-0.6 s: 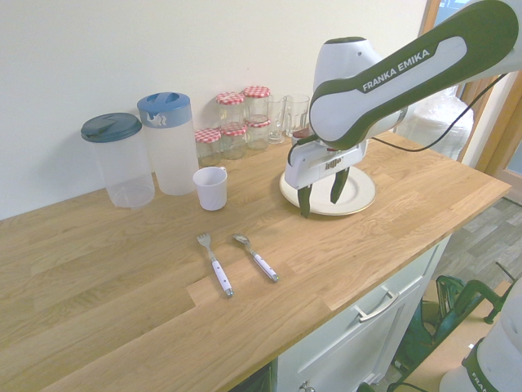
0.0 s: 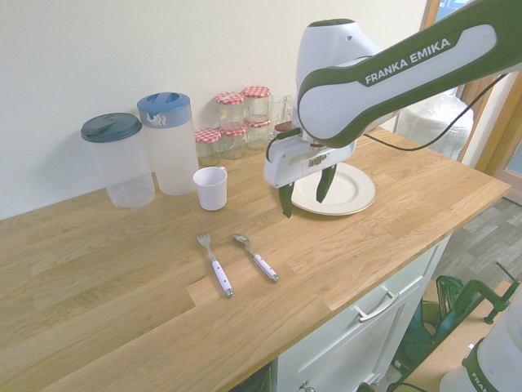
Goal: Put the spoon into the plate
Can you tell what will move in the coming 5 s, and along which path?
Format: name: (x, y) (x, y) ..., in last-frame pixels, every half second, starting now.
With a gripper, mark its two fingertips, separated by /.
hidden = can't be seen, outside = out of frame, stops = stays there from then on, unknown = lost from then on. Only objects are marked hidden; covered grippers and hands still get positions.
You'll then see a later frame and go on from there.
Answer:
white-handled spoon: (256, 256) (256, 256) (256, 256) (256, 256) (255, 257) (251, 254) (246, 249) (264, 194) (325, 174) (334, 177) (335, 184)
gripper: (321, 197)/(292, 210) (293, 231)/(261, 249) (280, 251)/(248, 271) (275, 256)/(243, 275) (269, 260)/(248, 273) (262, 265)/(252, 271) (257, 261)/(256, 262) (276, 198)/(275, 198) (343, 176)/(342, 177) (356, 180)/(354, 181) (352, 186)/(351, 186)

